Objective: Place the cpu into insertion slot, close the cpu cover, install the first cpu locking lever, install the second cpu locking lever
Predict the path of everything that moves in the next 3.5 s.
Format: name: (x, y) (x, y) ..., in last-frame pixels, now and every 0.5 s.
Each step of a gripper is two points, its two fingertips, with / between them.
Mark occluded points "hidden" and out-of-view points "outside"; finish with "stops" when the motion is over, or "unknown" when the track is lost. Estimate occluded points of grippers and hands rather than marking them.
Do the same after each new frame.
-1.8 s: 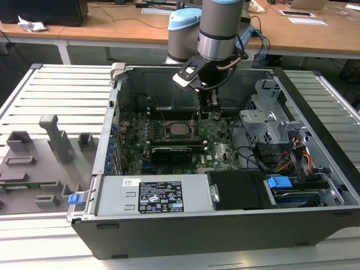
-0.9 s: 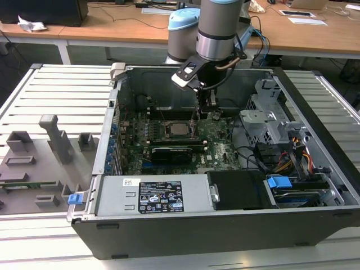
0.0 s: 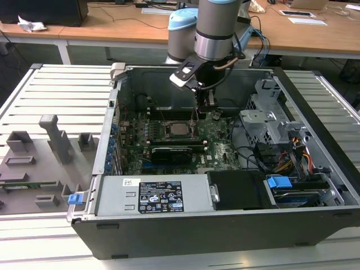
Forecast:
metal CPU socket cover: (192, 121) (190, 121) (187, 123) (181, 127) stops
gripper: (201, 119)/(201, 119) (200, 119)/(200, 119) (199, 119)/(199, 119) (198, 119)/(198, 119) (197, 119)/(197, 119) (196, 119)/(196, 119) (195, 119)/(195, 119) (193, 120)/(193, 120)

